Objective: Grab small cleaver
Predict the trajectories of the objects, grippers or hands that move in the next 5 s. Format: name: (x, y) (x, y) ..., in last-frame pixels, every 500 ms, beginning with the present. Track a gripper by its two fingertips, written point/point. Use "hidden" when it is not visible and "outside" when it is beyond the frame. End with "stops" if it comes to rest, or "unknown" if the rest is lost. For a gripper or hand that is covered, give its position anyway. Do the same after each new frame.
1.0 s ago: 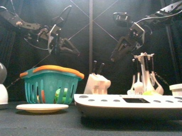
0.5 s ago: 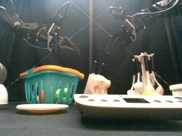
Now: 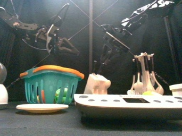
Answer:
small cleaver with black handle: (98, 80) (98, 80) (98, 80) (98, 80) (98, 80) (99, 78) (102, 74) (105, 69) (105, 70) (105, 73) (105, 73)
slim knife with black handle: (93, 74) (93, 74) (94, 74) (95, 74) (96, 75) (96, 75) (96, 75) (97, 74) (98, 75) stops
left gripper: (78, 55)/(78, 53) (79, 58)/(80, 56) (88, 67)/(90, 65) (92, 72)/(94, 69) (92, 73)/(95, 71) (92, 73)/(95, 71) (92, 72)/(94, 70) (92, 76)/(94, 74) (93, 74)/(95, 73) (95, 72)/(97, 70) (96, 73)/(98, 70)
right gripper: (105, 65)/(100, 62) (102, 70)/(98, 68) (101, 70)/(98, 68) (101, 71)/(98, 69) (101, 70)/(99, 69) (102, 68)/(100, 66) (106, 63)/(104, 61) (108, 57)/(107, 56) (108, 58)/(107, 57) (108, 61)/(106, 59) (108, 60)/(106, 59)

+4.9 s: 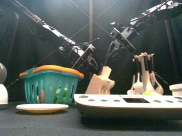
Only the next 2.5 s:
small cleaver with black handle: (105, 73) (106, 71) (106, 70) (105, 69) (105, 68) (106, 62)
right gripper: (108, 61)/(106, 59) (108, 58)/(106, 56) (108, 57)/(106, 55) (106, 55)/(104, 54) (106, 54)/(104, 52) (109, 48)/(107, 47)

